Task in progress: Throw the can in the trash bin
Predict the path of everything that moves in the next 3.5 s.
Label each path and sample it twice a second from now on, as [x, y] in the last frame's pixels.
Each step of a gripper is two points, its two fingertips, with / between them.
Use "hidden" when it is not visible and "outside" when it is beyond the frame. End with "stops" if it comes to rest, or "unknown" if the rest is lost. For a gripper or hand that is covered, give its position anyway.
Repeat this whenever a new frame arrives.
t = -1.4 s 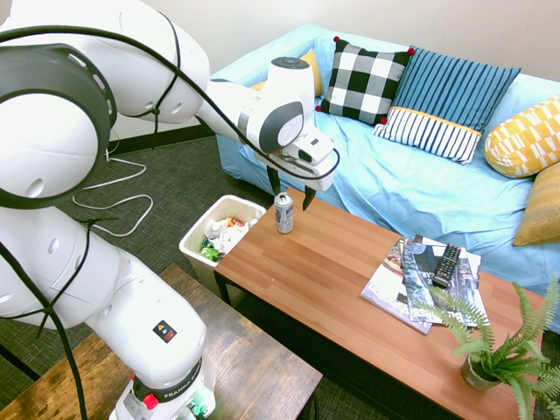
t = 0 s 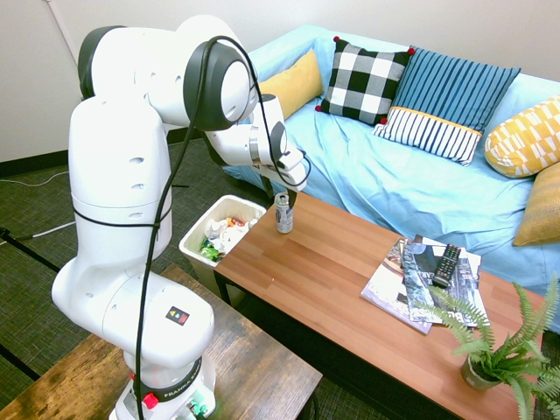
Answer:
silver drink can: [283, 213] [283, 213] [283, 213] [271, 214] [249, 215] [228, 217] [221, 218] [222, 218]
gripper: [291, 205]/[273, 195] [296, 218]/[278, 207] [293, 218]/[276, 208] [289, 213]/[278, 206] [240, 184]/[231, 180] [220, 208]/[212, 206] [227, 215]/[219, 213] [225, 209]/[215, 206]

